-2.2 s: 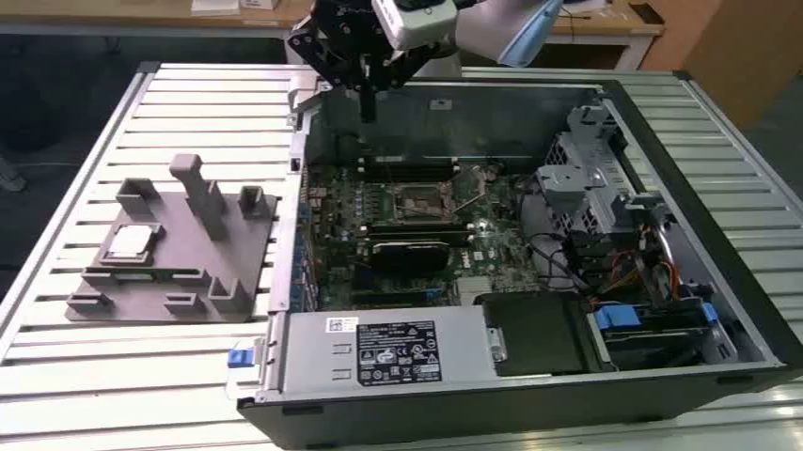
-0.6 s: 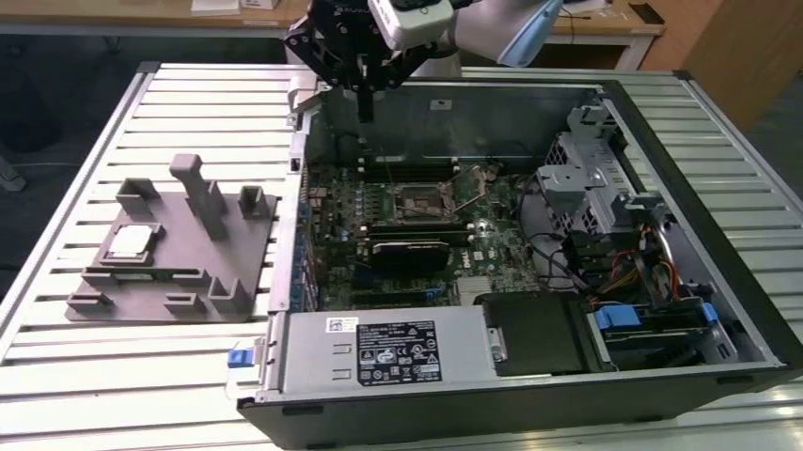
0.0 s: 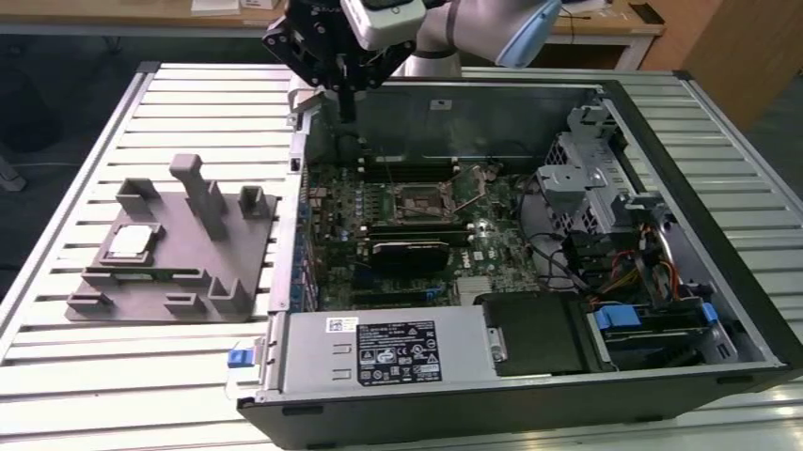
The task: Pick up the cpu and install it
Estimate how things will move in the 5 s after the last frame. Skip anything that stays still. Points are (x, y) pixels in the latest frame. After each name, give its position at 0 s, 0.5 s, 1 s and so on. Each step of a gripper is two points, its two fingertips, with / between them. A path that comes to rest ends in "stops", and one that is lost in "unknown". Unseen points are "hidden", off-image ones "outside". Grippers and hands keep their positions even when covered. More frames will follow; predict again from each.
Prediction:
gripper: (352, 126)/(351, 126) (341, 126)/(340, 126) (333, 126)/(333, 126) (325, 126)/(325, 126) (317, 126)/(317, 126) (311, 126)/(311, 126) (305, 126)/(304, 126) (299, 126)/(298, 126) (293, 126)/(292, 126) (286, 126)/(286, 126) (280, 126)/(280, 126)

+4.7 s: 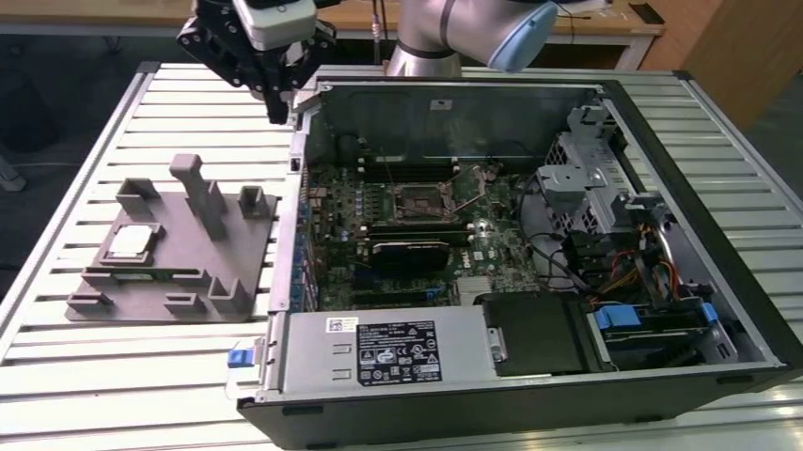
gripper: (284, 126)/(283, 126) (278, 126)/(277, 126) (272, 126)/(271, 126) (264, 127)/(264, 126) (256, 127)/(255, 127) (247, 127)/(246, 127) (237, 127)/(236, 127) (226, 127)/(226, 127) (214, 127)/(214, 127) (203, 128)/(202, 128) (192, 129)/(191, 129)

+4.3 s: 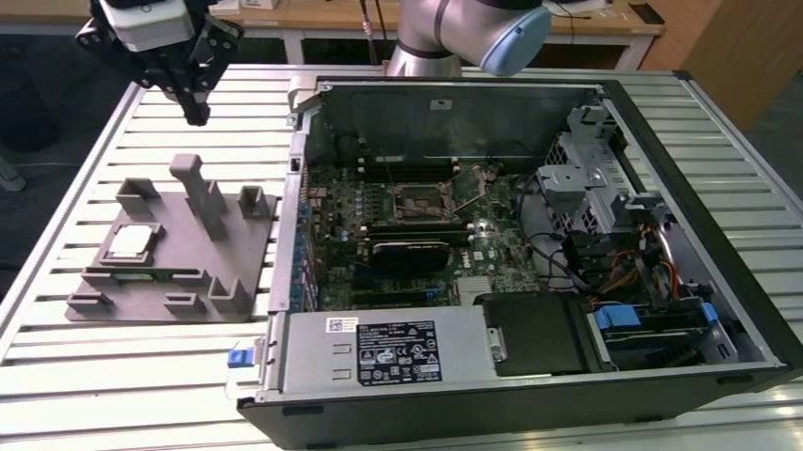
gripper: (208, 127)/(207, 127) (196, 128)/(196, 128) (185, 130)/(184, 130) (174, 131)/(173, 131) (164, 132)/(163, 132) (154, 133)/(153, 133) (144, 135)/(144, 135) (136, 136)/(135, 136) (128, 139)/(128, 139) (123, 142)/(122, 142) (123, 146)/(122, 146)

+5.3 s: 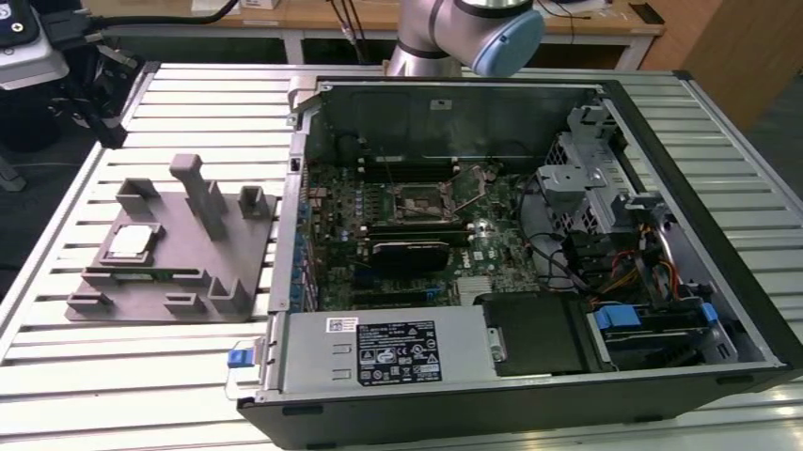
gripper: (124, 149)/(123, 149) (126, 154)/(125, 154) (127, 158)/(126, 158) (128, 163)/(127, 163) (129, 167)/(129, 167) (130, 172)/(129, 172) (130, 178)/(130, 178) (131, 183)/(130, 183) stops

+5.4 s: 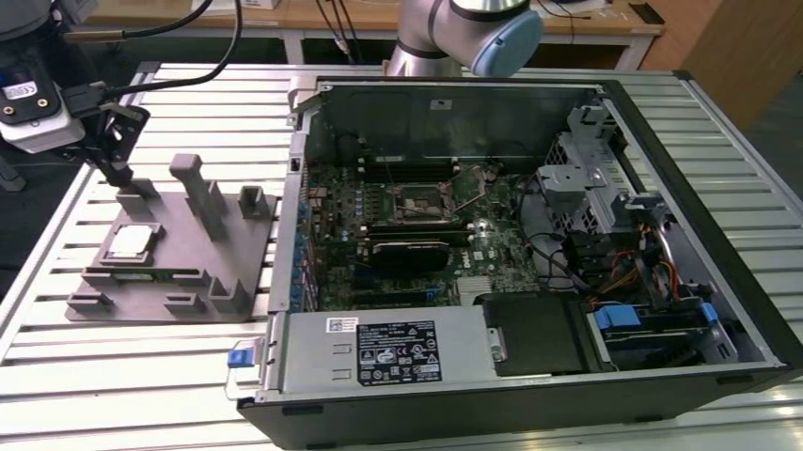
gripper: (129, 186)/(129, 186) (124, 186)/(124, 186) (120, 187)/(120, 187) (116, 187)/(116, 187) (113, 188)/(113, 188) (111, 192)/(111, 192) (110, 195)/(110, 195) (109, 199)/(109, 199) (109, 202)/(108, 202) (109, 206)/(109, 206) (111, 210)/(110, 210)

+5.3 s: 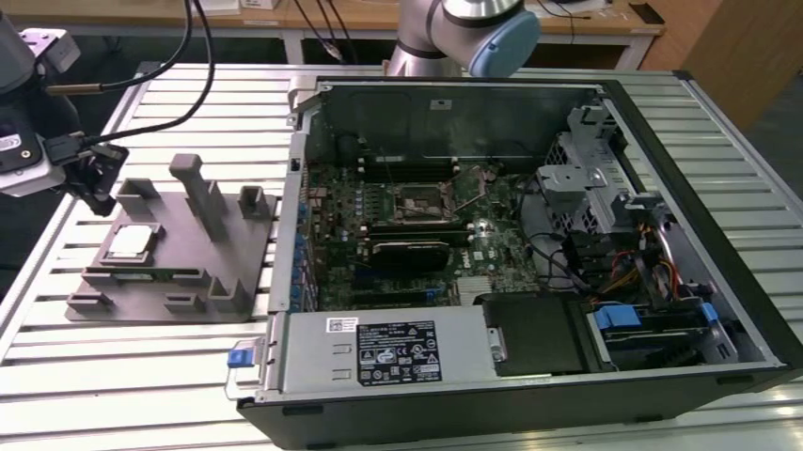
gripper: (113, 213)/(112, 213) (115, 218)/(114, 218) (117, 222)/(117, 222) (120, 227)/(119, 227) (122, 231)/(122, 231) (125, 236)/(124, 236) (127, 240)/(127, 240) (130, 242)/(129, 242) stops

